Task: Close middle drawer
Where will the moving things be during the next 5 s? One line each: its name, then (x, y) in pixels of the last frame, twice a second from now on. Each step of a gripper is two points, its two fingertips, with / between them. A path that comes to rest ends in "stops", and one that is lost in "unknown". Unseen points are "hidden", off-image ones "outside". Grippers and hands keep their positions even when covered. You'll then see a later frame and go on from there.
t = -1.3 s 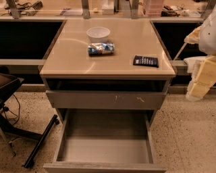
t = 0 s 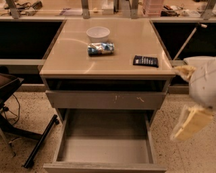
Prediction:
gray wooden drawer: (106, 142) (106, 142) (106, 142) (106, 142) (106, 142) (106, 142) (106, 142) (106, 139) (106, 132) (106, 128) (106, 128)
robot gripper: (173, 139)/(173, 69) (162, 156)/(166, 103) (150, 172)/(159, 138) (149, 172)/(158, 146) (148, 172)/(157, 154) outside outside (150, 172)/(156, 169) (143, 172)/(152, 157) (138, 172)/(147, 149) (147, 172)/(155, 153)

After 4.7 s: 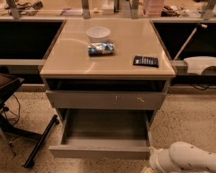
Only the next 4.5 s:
gray wooden drawer: (106, 128) (106, 128) (106, 128) (106, 128) (106, 125) (106, 123) (106, 120) (106, 116) (106, 110) (106, 108)
robot gripper: (138, 172)/(147, 149) (146, 172)/(153, 156) (140, 172)/(147, 166) (128, 172)/(134, 155) (123, 172)/(131, 148) (123, 172)/(132, 147) (126, 170)/(135, 145) (124, 160)/(134, 138) (122, 155)/(133, 132) (118, 147)/(130, 125)

